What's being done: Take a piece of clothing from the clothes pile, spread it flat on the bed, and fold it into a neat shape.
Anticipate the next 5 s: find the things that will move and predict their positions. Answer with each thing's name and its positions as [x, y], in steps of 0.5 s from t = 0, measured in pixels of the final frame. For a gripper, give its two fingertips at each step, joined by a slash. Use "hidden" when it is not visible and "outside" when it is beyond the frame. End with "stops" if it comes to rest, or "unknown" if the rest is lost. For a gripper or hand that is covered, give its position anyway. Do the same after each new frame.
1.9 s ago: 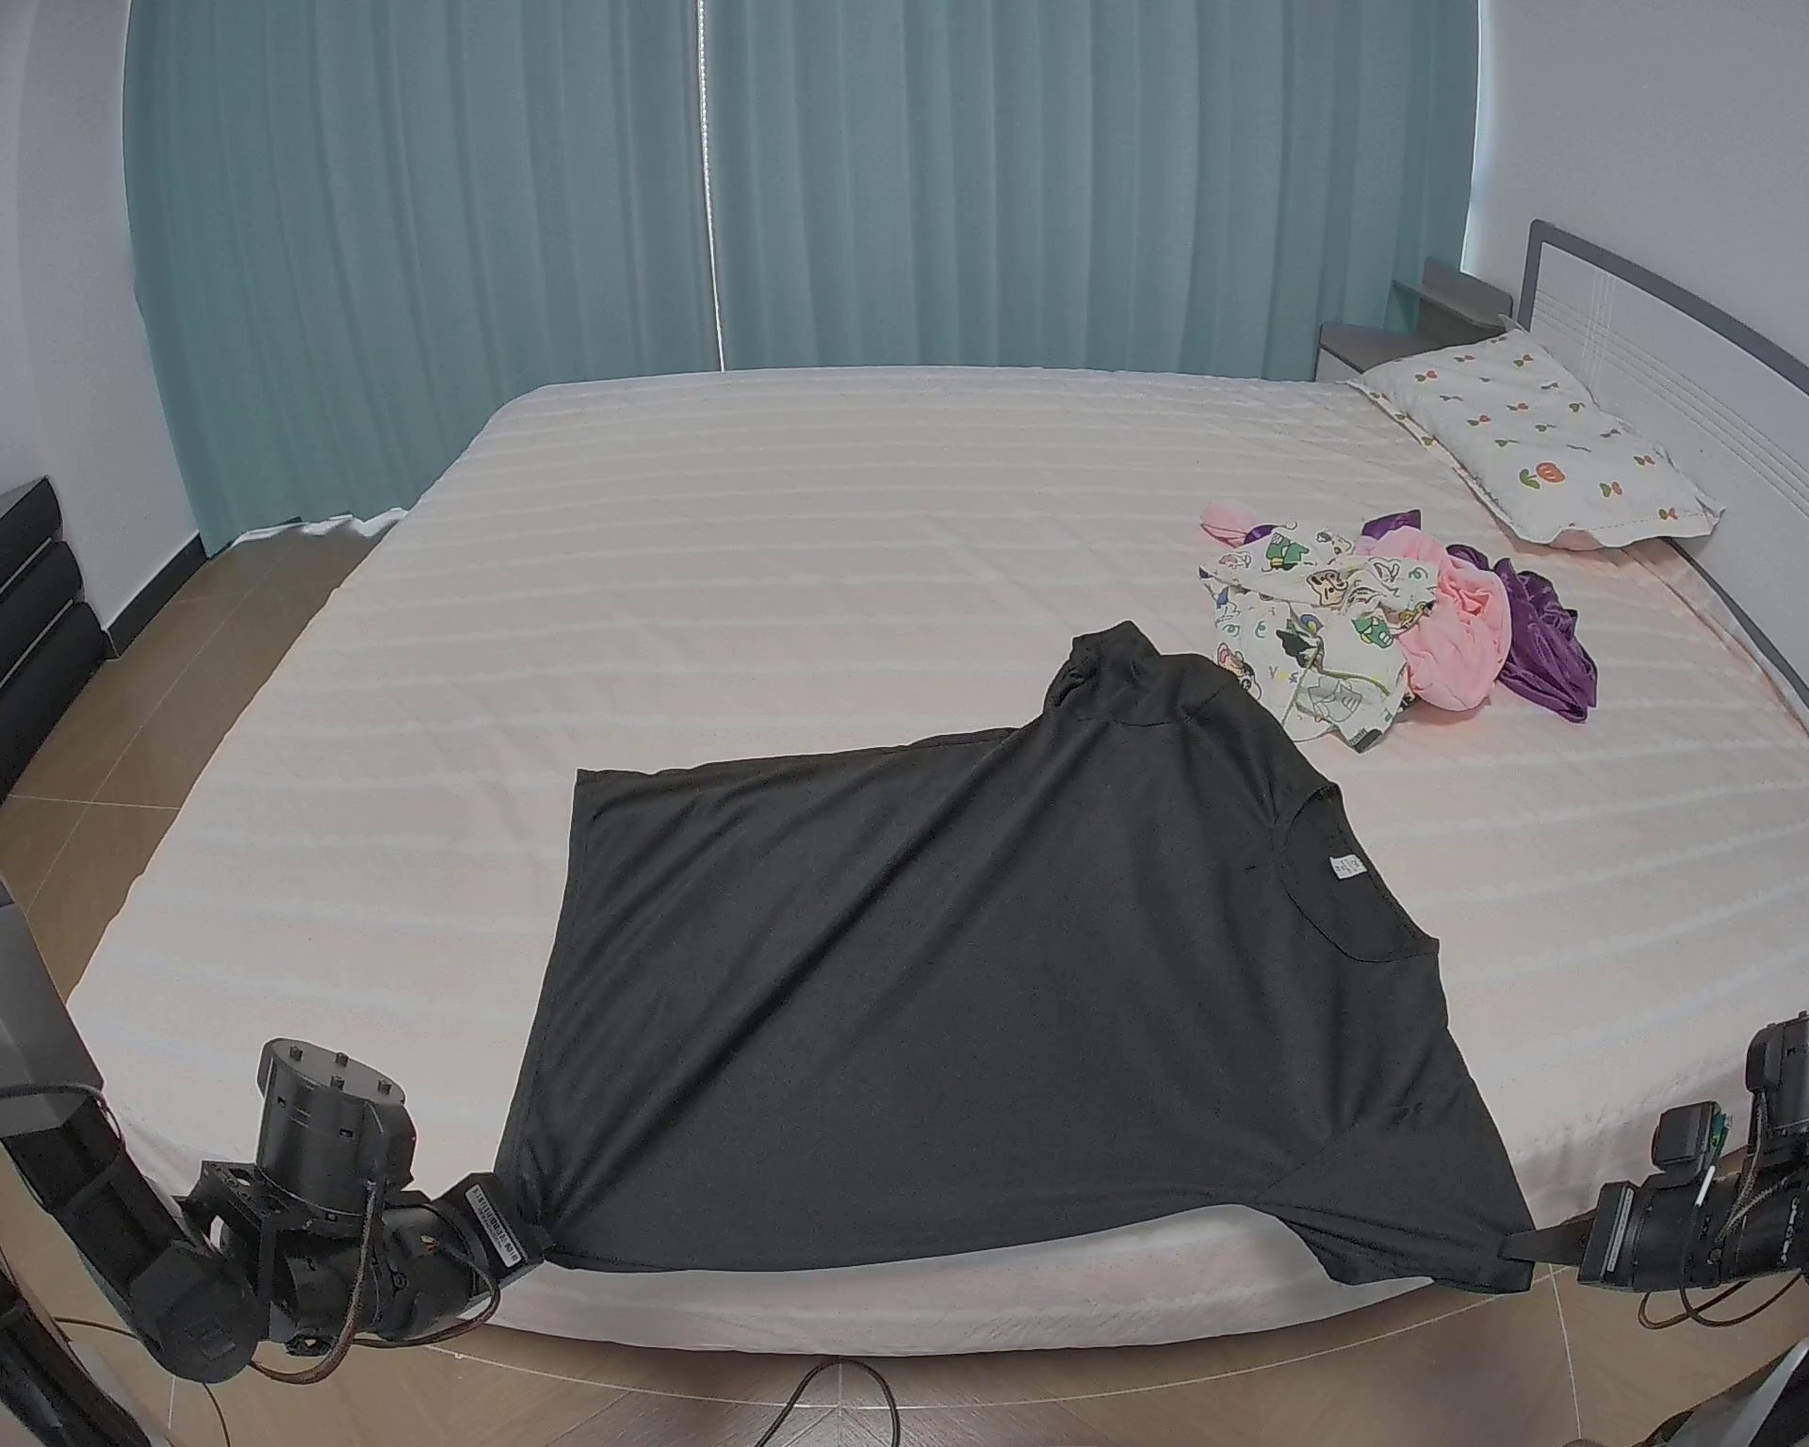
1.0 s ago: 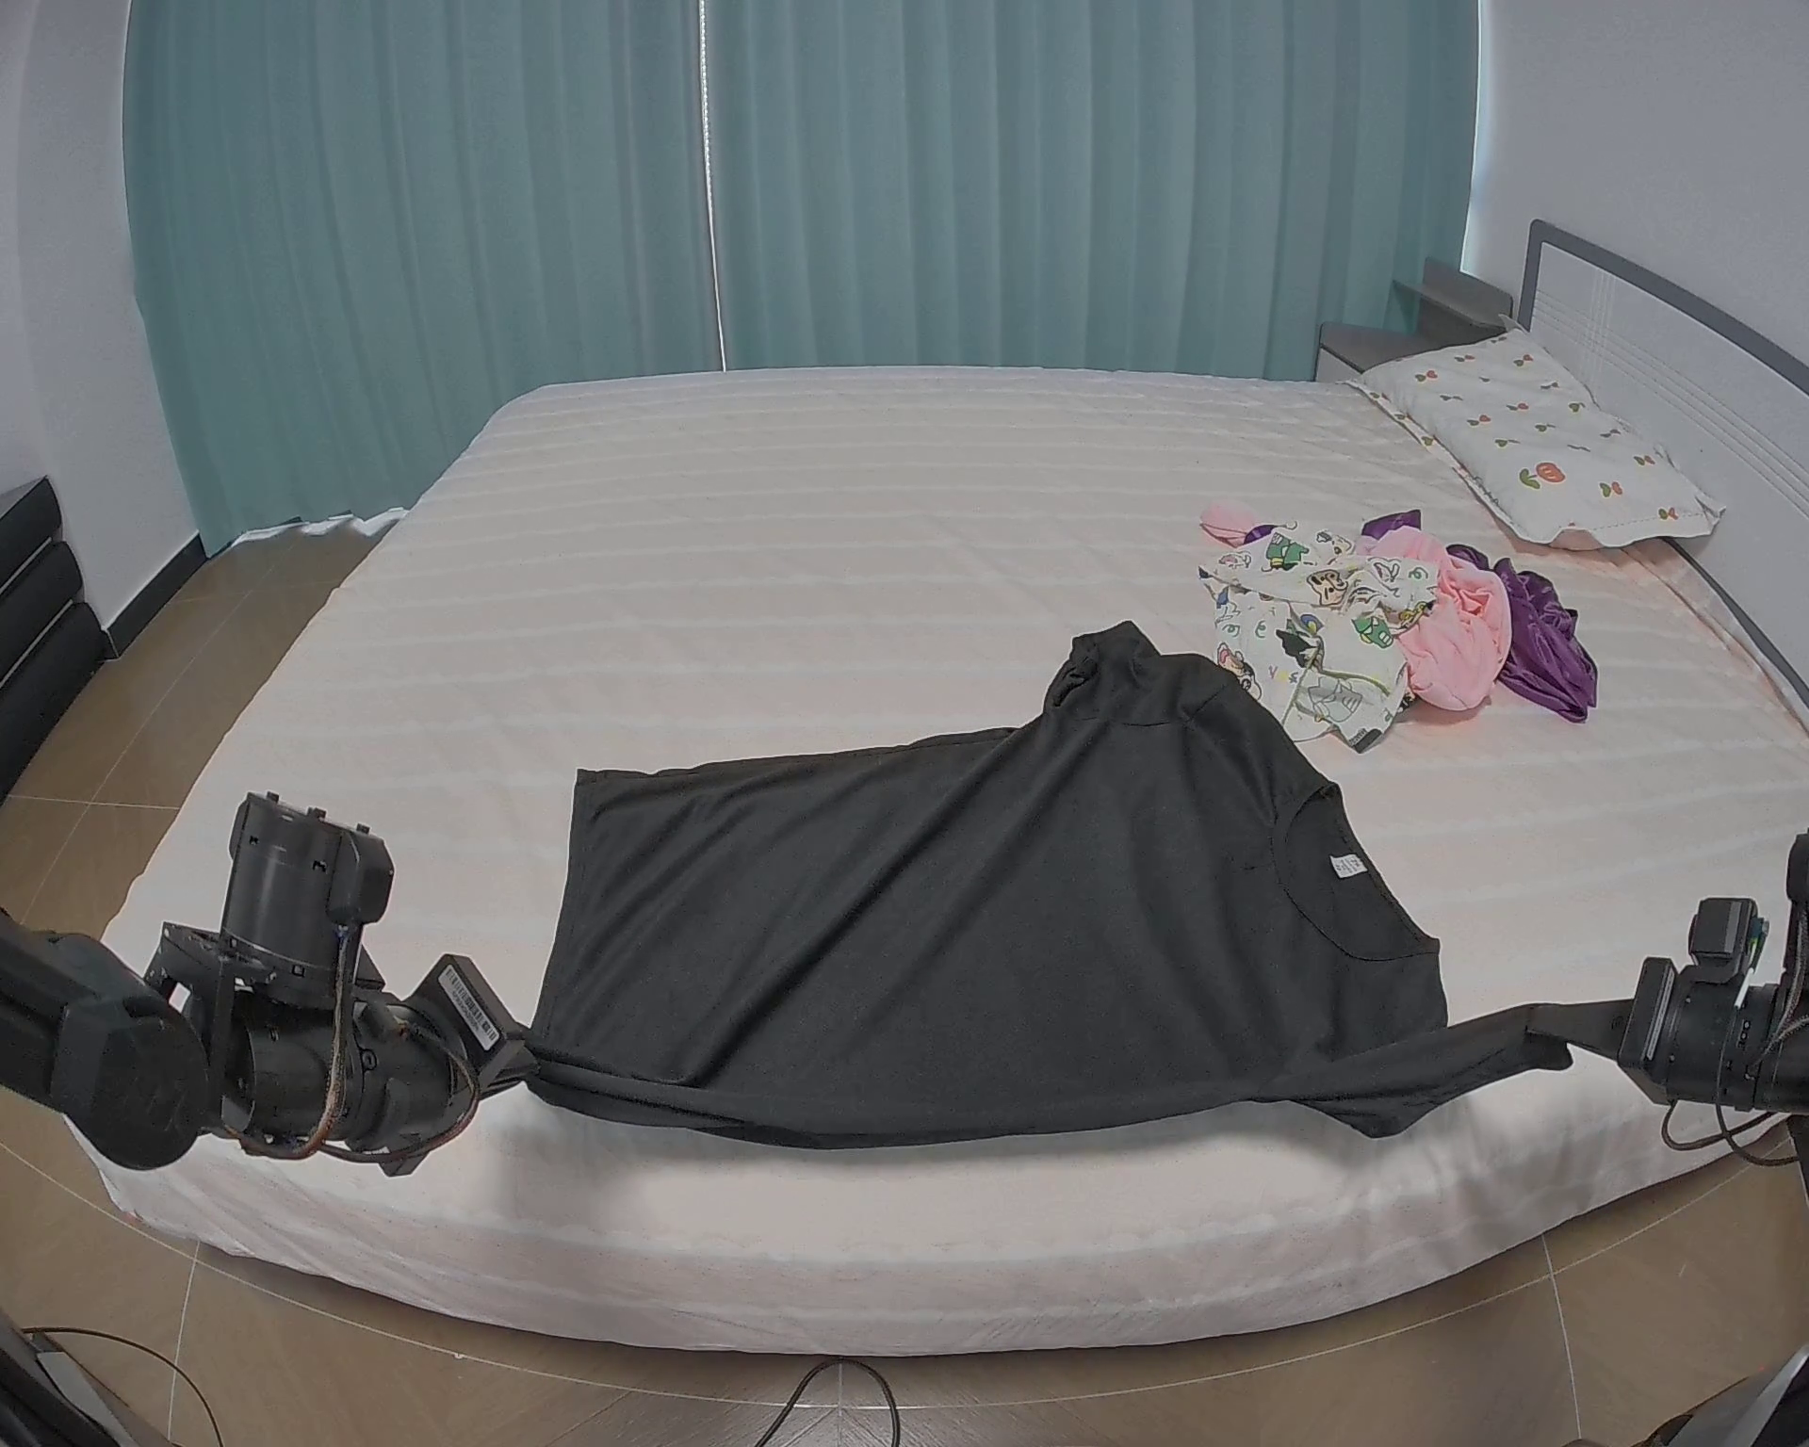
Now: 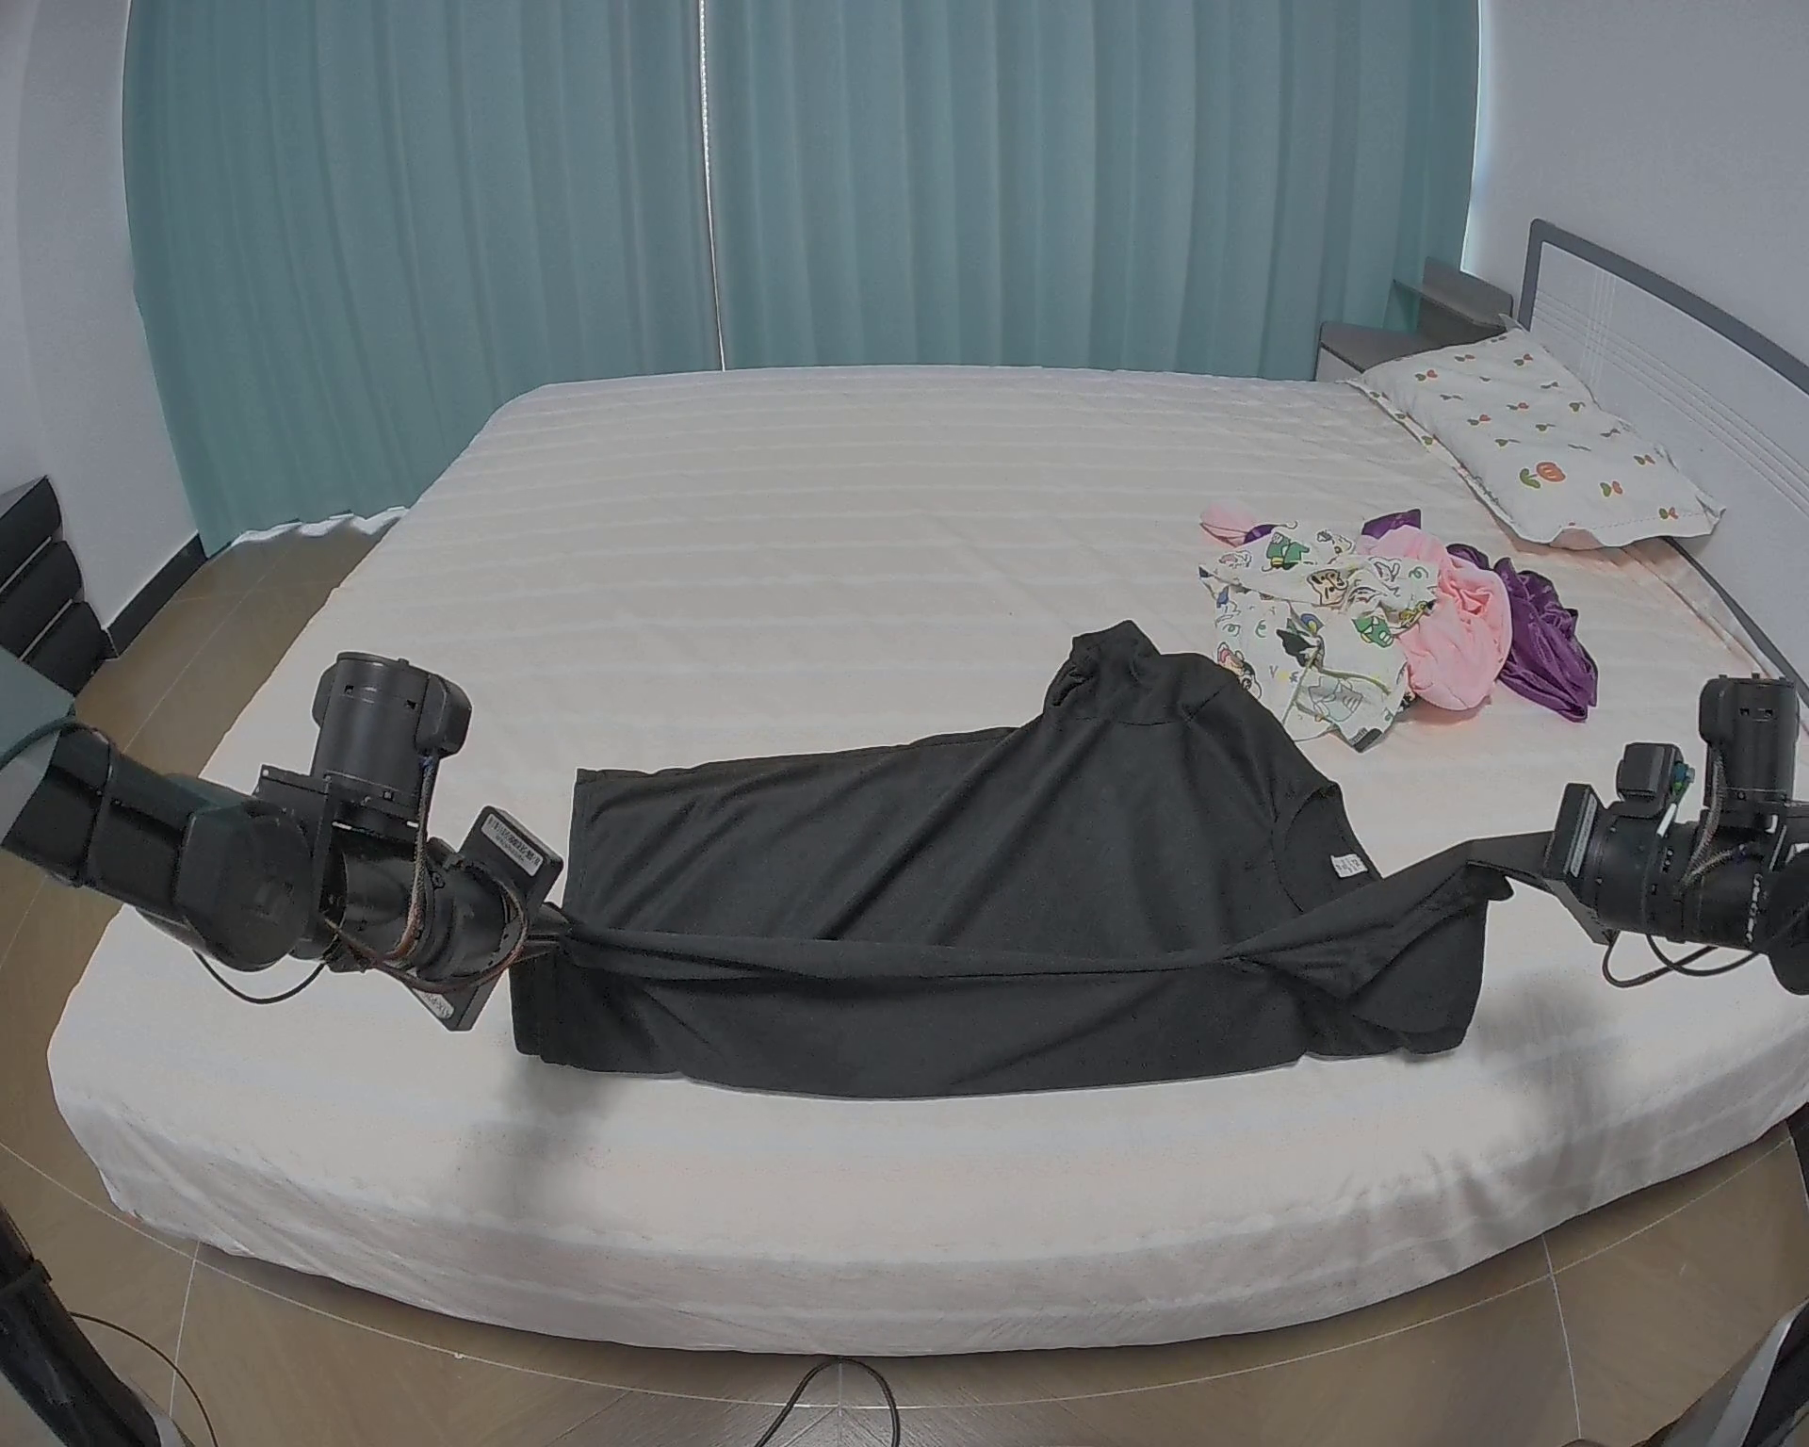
black t-shirt: [1012, 899] [1010, 892] [1009, 887] [1010, 886] [1012, 885] [1010, 886] [1006, 889] [1006, 890] [1006, 921] [1007, 975] [1009, 998]
robot's left gripper: [557, 937]/[563, 929] [558, 918]/[563, 910] [531, 951]/[536, 942] [544, 925]/[550, 917] [593, 901]/[597, 893] [559, 956]/[627, 842] [503, 1009]/[573, 888] [509, 1074]/[582, 945] [516, 1072]/[583, 938] [516, 1074]/[584, 941] [558, 1073]/[637, 952]
robot's right gripper: [1480, 844]/[1483, 847] [1436, 788]/[1439, 792] [1467, 806]/[1470, 810] [1463, 798]/[1466, 802] [1420, 803]/[1423, 807] [1408, 837]/[1412, 841] [1417, 939]/[1425, 948] [1404, 923]/[1465, 1000] [1437, 934]/[1487, 1028] stops

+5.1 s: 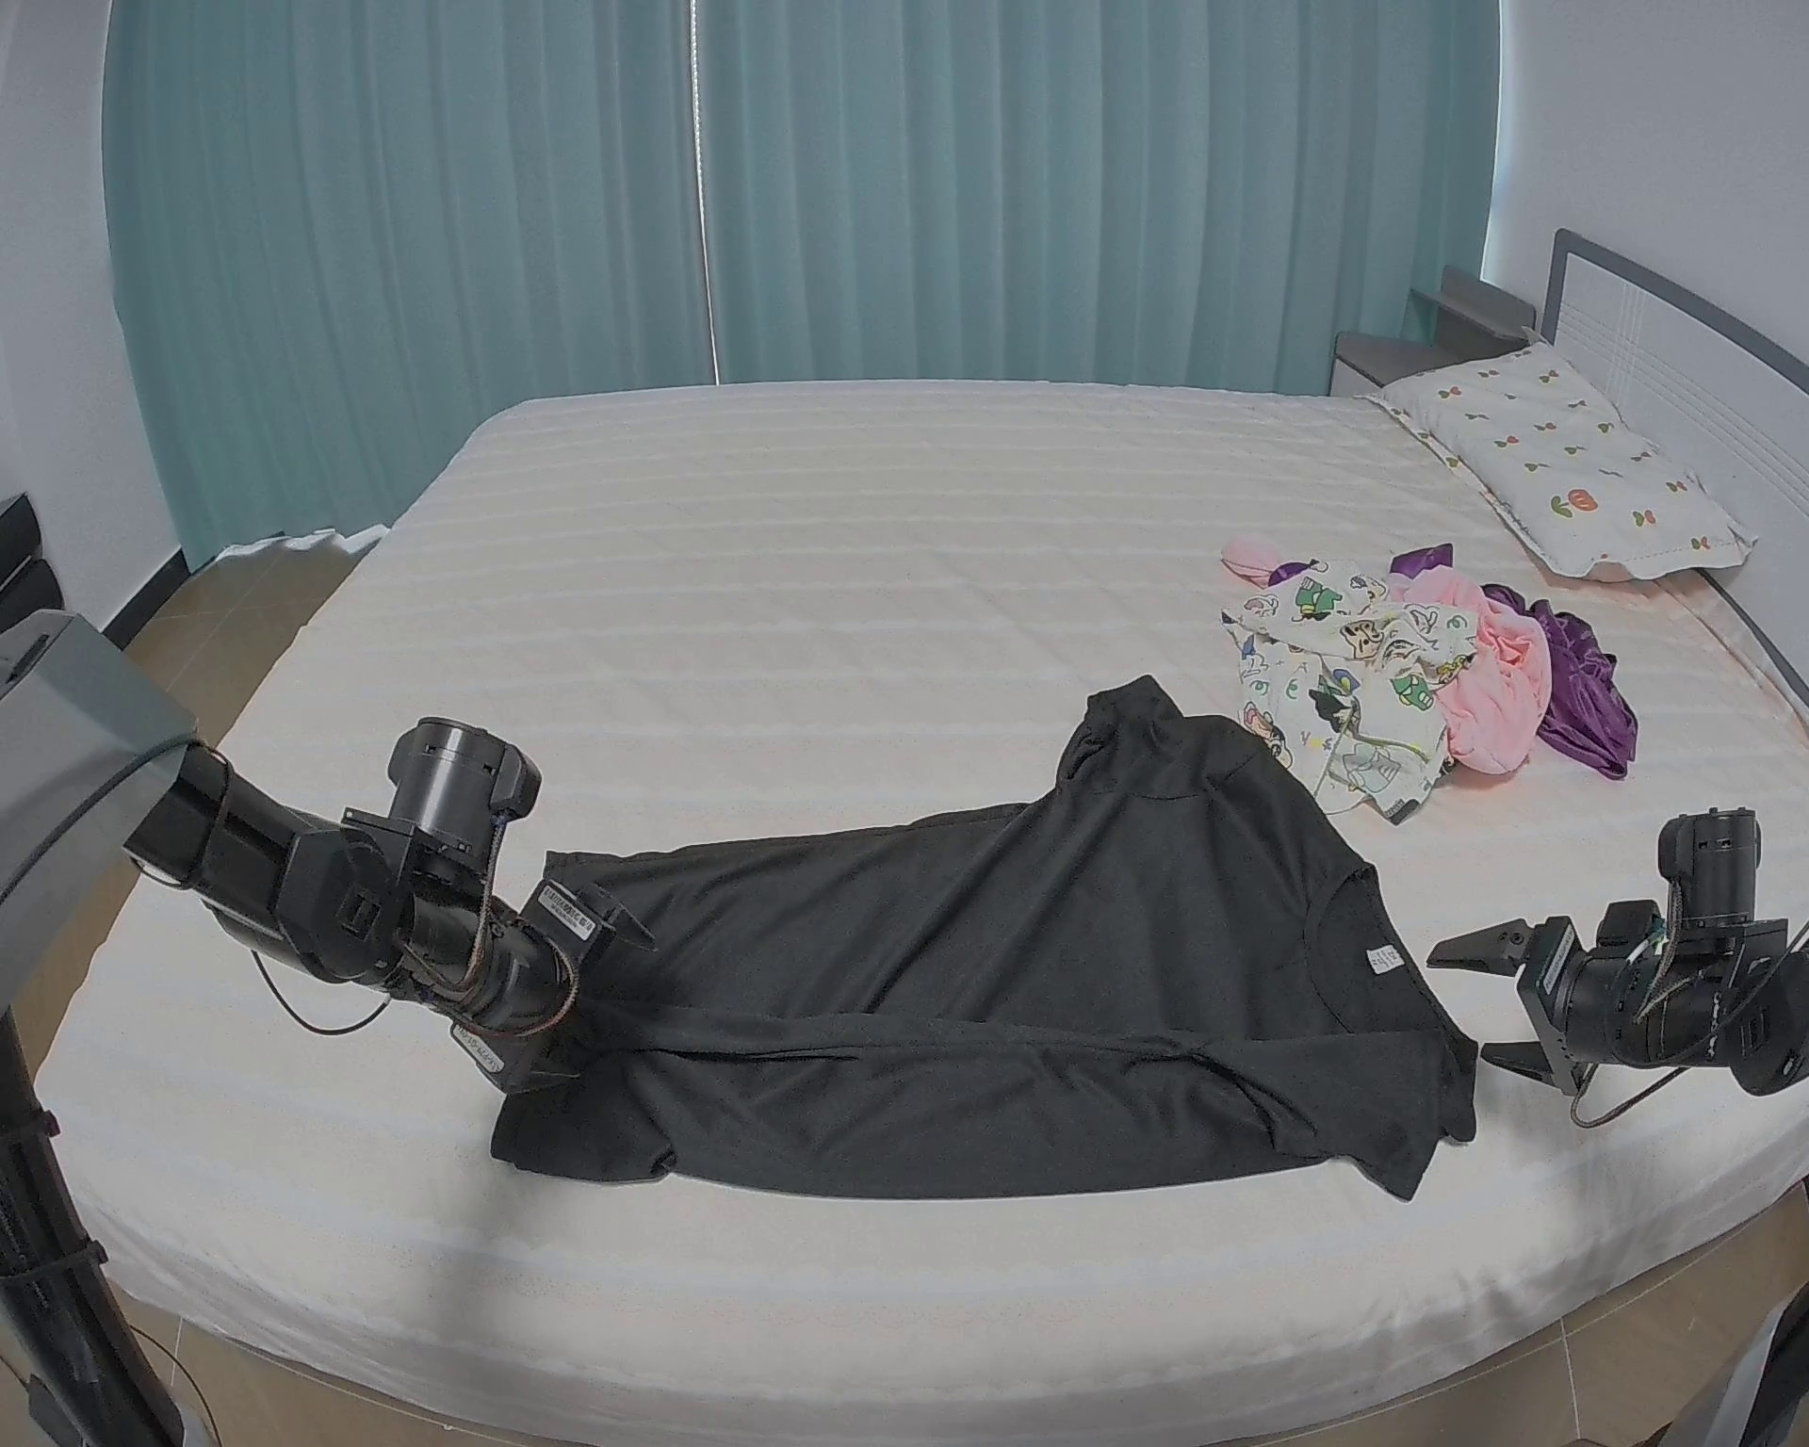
robot's left gripper: [569, 1068]/[647, 947] [560, 1004]/[618, 876] [528, 963]/[561, 829] [548, 1029]/[613, 907] [603, 977]/[612, 964] [584, 962]/[588, 956] [565, 935]/[569, 928] [562, 933]/[566, 926] [550, 930]/[554, 923] [559, 952]/[564, 945] [537, 985]/[603, 944]
robot's right gripper: [1439, 948]/[1490, 1040] [1436, 953]/[1486, 1044] [1434, 960]/[1485, 1051] [1437, 958]/[1487, 1048] [1435, 962]/[1486, 1052] [1412, 949]/[1466, 1025] [1370, 952]/[1426, 1025] [1394, 992]/[1397, 996] [1446, 974]/[1448, 978] stops

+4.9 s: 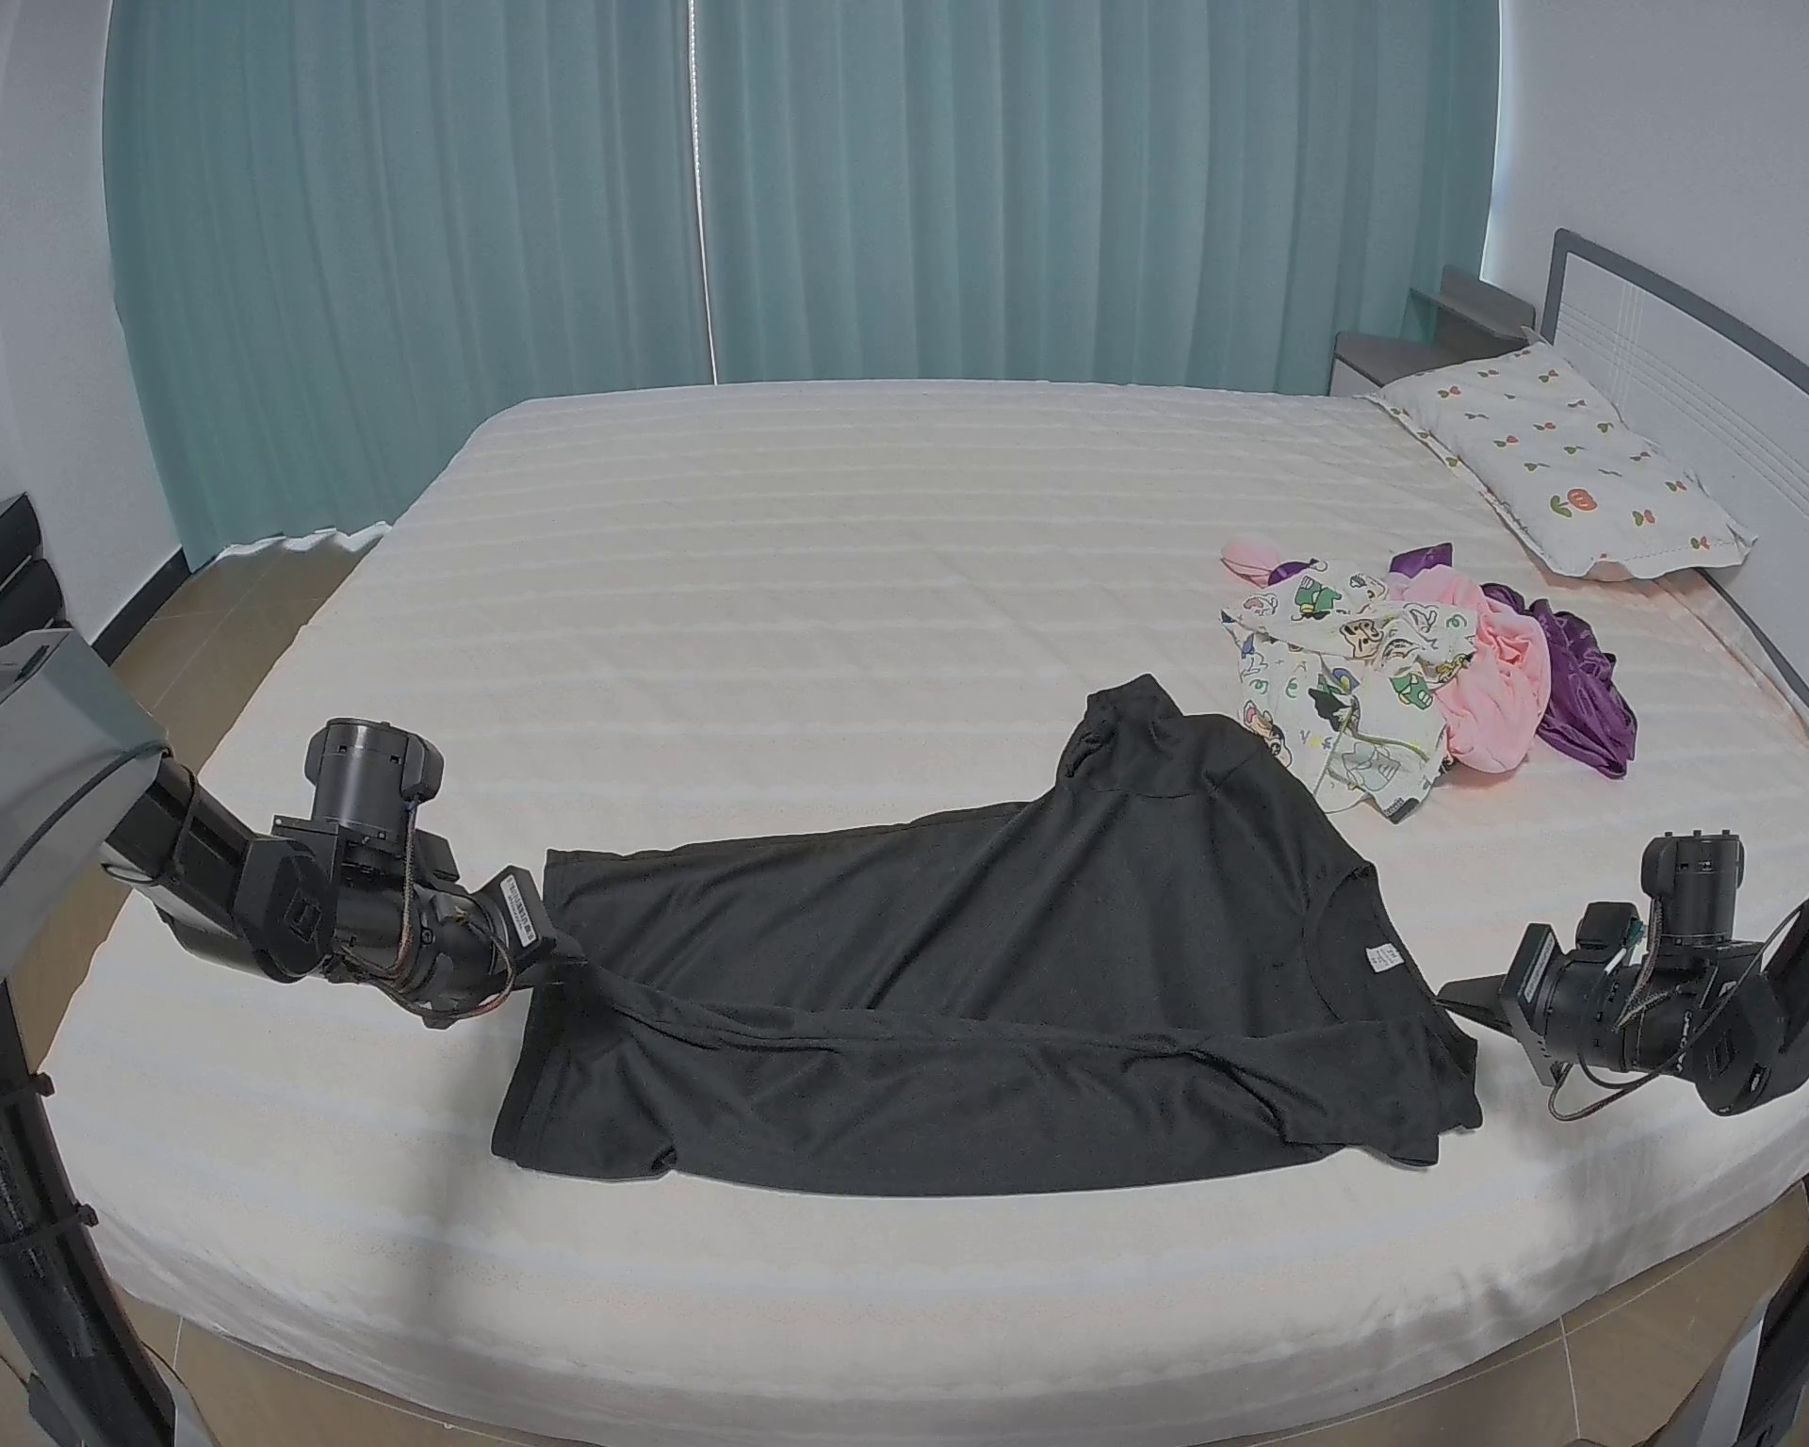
robot's left gripper: [555, 973]/[580, 955] [552, 987]/[651, 935] [542, 998]/[648, 958] [564, 991]/[571, 989] [524, 1006]/[531, 1003] [538, 999]/[545, 995] stops
robot's right gripper: [1446, 986]/[1449, 990] [1440, 987]/[1443, 991] [1440, 987]/[1442, 991] [1439, 989]/[1441, 993] [1446, 974]/[1448, 978] [1391, 948]/[1434, 998] [1349, 948]/[1412, 985] [1371, 990]/[1388, 998] [1405, 997]/[1408, 998] [1374, 990]/[1433, 1018] [1399, 1013]/[1403, 1015]

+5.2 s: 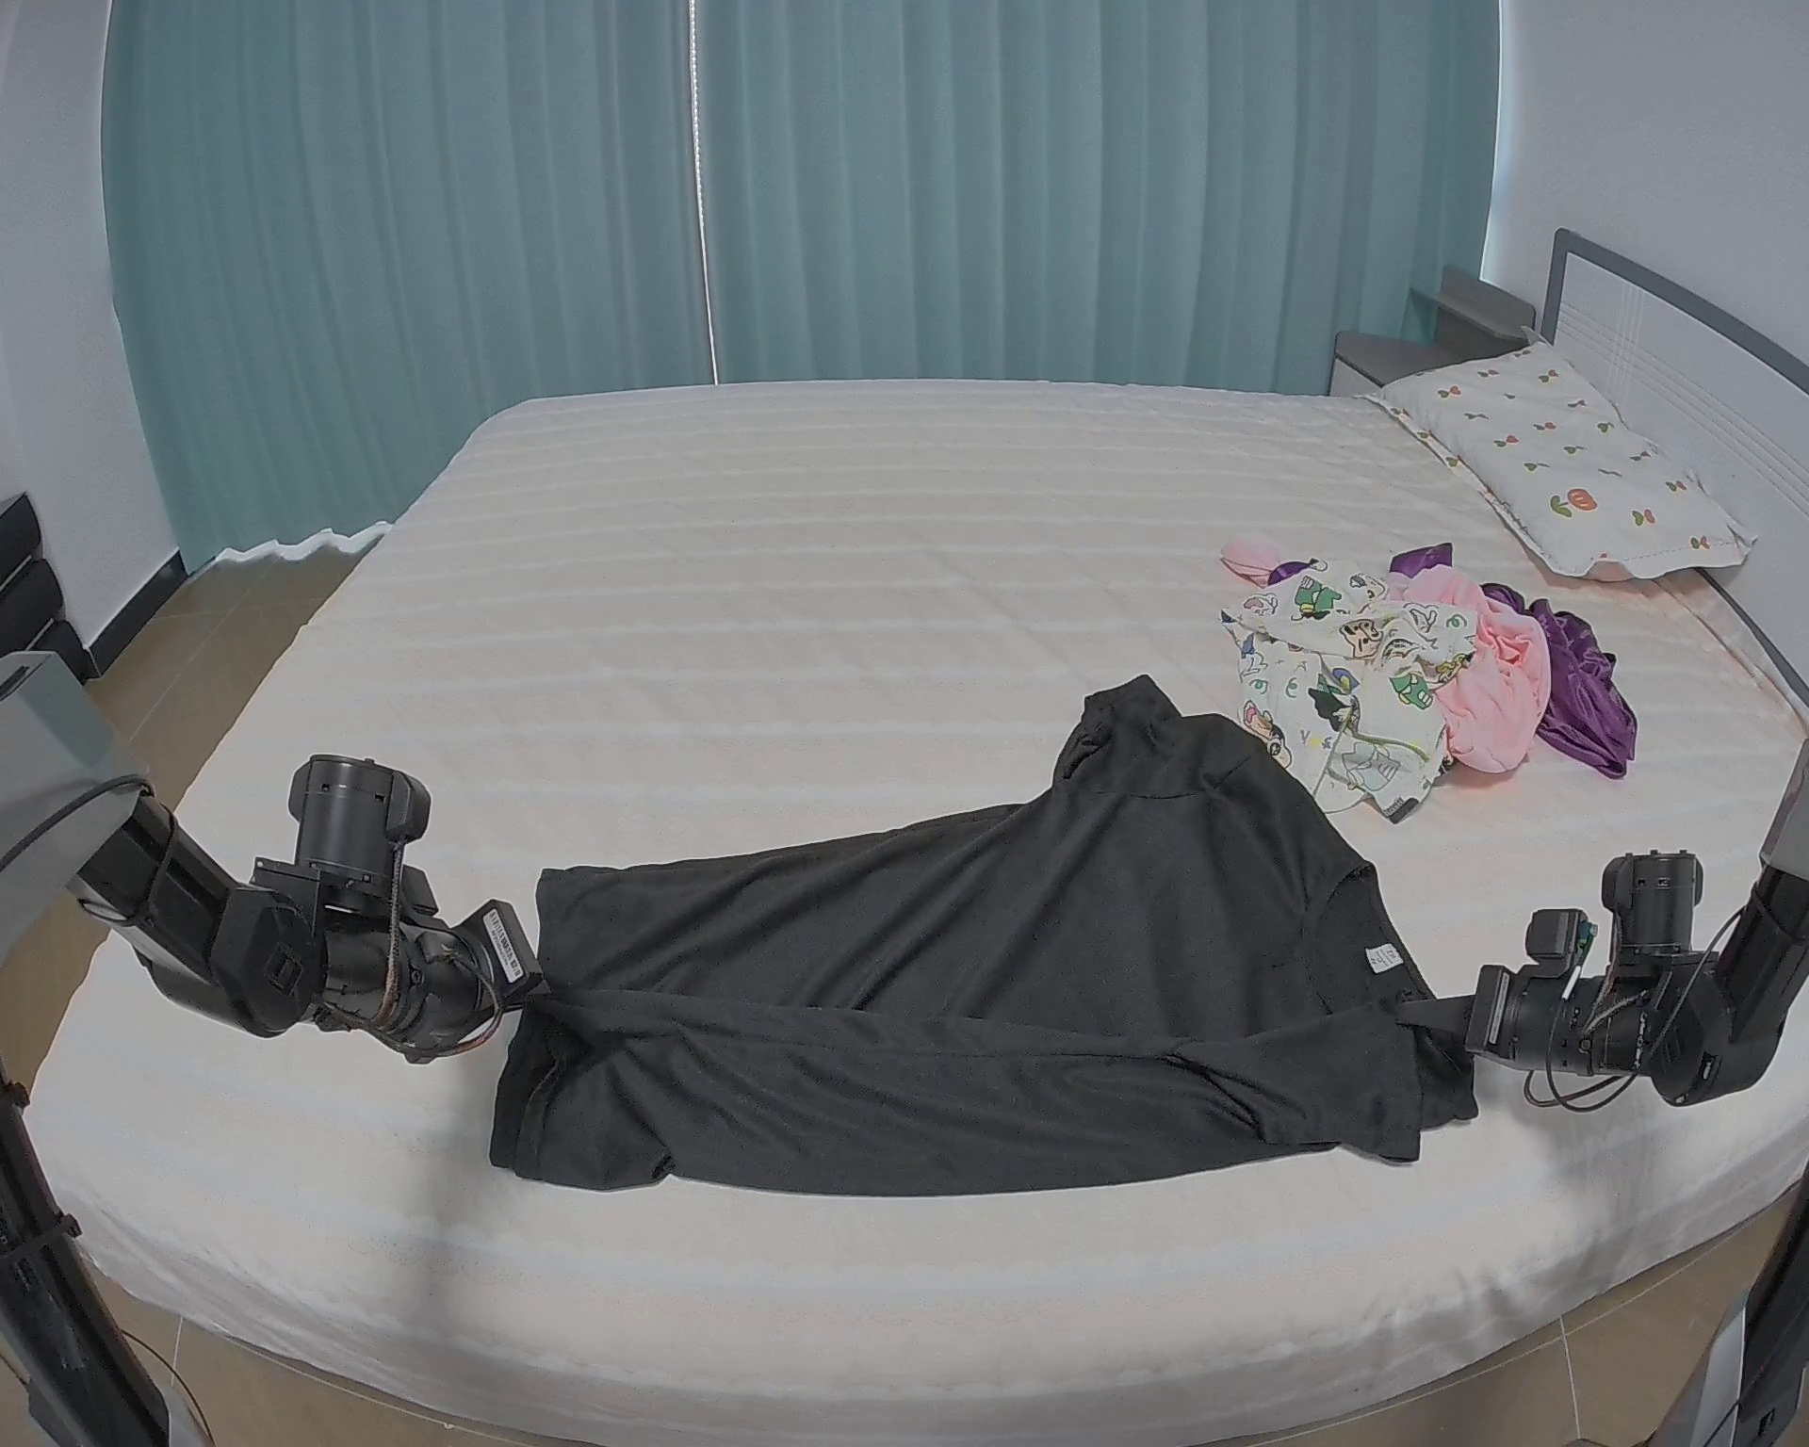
robot's left gripper: [542, 995]/[548, 990] [517, 982]/[524, 977] [467, 1000]/[474, 995] [431, 1051]/[438, 1046] [417, 1132]/[425, 1129] [429, 1080]/[437, 1076] [465, 1069]/[472, 1065] [493, 1061]/[500, 1057] [508, 1069]/[515, 1065] [510, 1075]/[530, 1062] [459, 1082]/[554, 1007]
robot's right gripper: [1407, 1005]/[1410, 1006] [1452, 947]/[1454, 949] [1502, 942]/[1504, 944] [1528, 956]/[1530, 958] [1542, 989]/[1544, 990] [1533, 1006]/[1535, 1007] [1490, 978]/[1492, 979] [1462, 982]/[1464, 984] [1445, 985]/[1448, 987] [1433, 993]/[1440, 997] [1443, 941]/[1471, 992]

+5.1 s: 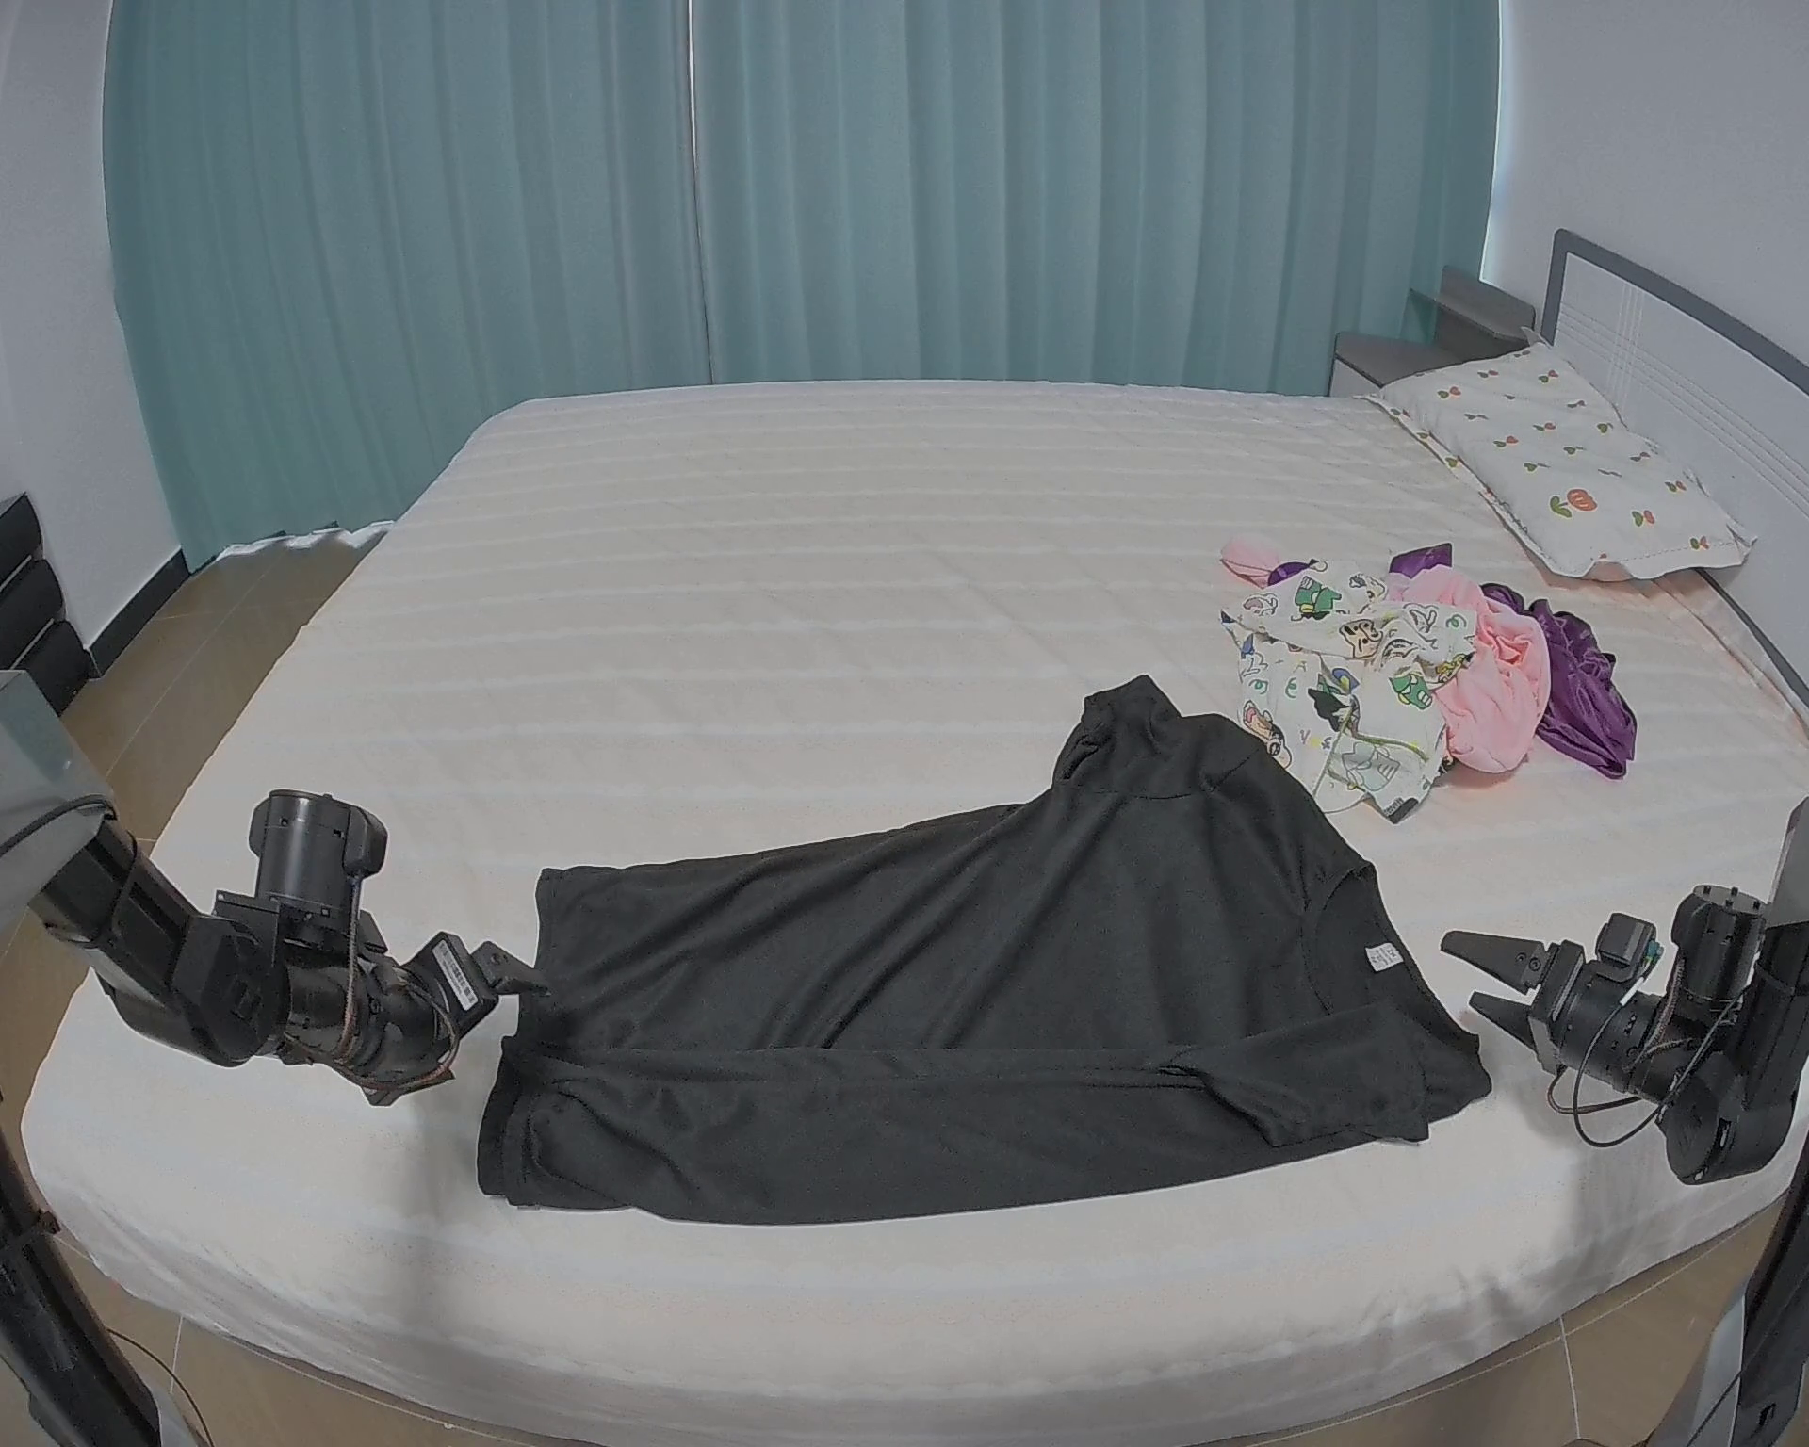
black t-shirt: [1001, 1006] [1001, 1006] [1001, 1039] [998, 1048] [991, 1053] [983, 1059] [974, 1064] [972, 1065] [972, 1065] [961, 1054] [958, 1051]
robot's left gripper: [450, 1069]/[541, 987] [421, 1027]/[495, 922] [423, 1034]/[496, 929] [426, 1034]/[497, 927] [431, 1012]/[496, 899] [457, 934]/[530, 833] [476, 928]/[556, 840] [488, 949]/[570, 863] [525, 911]/[530, 906] [497, 875]/[501, 870] [480, 869]/[484, 864]
robot's right gripper: [1453, 932]/[1479, 990] [1491, 905]/[1512, 980] [1486, 909]/[1508, 985] [1486, 911]/[1507, 986] [1486, 911]/[1507, 986] [1484, 916]/[1506, 990] [1474, 922]/[1498, 996] [1471, 925]/[1495, 1000] [1469, 929]/[1493, 1002] [1469, 929]/[1493, 1003] [1456, 902]/[1482, 973]

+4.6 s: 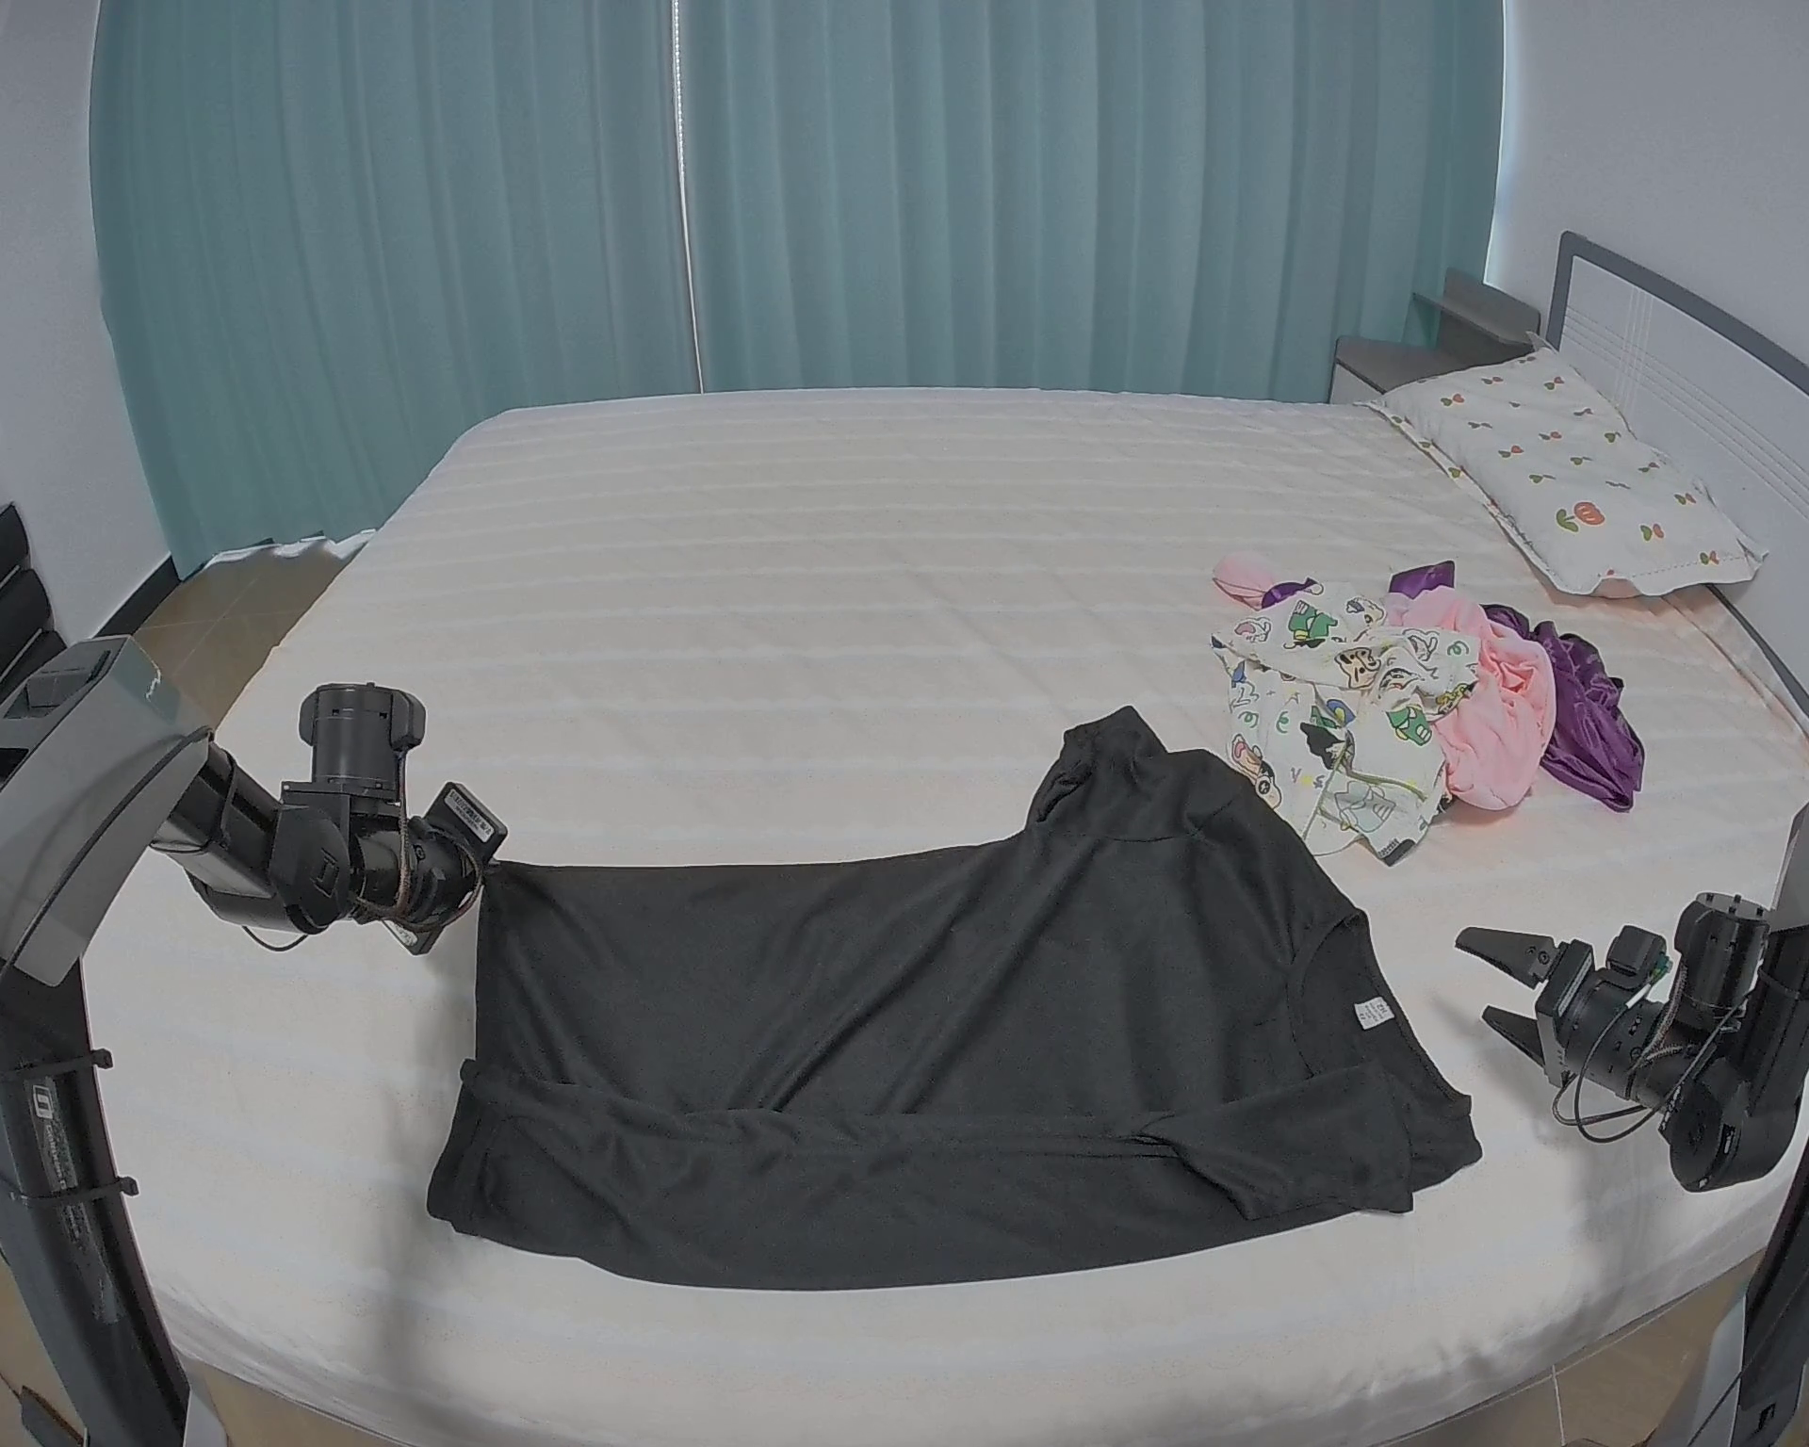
robot's left gripper: [492, 872]/[496, 867] [480, 870]/[484, 865] [482, 874]/[485, 869] [484, 879]/[487, 873] [485, 881]/[488, 875] [484, 880]/[488, 874] [483, 875]/[487, 869] [472, 839]/[476, 833] [452, 821]/[455, 815] stops
robot's right gripper: [1469, 930]/[1493, 1004] [1444, 881]/[1472, 950] [1330, 734]/[1385, 805] [1177, 699]/[1262, 740] [1168, 727]/[1256, 762] [1187, 758]/[1240, 780] [1242, 752]/[1247, 755] [1276, 733]/[1281, 737] [1280, 726]/[1285, 730] [1275, 723]/[1280, 726] [1316, 751]/[1321, 754]

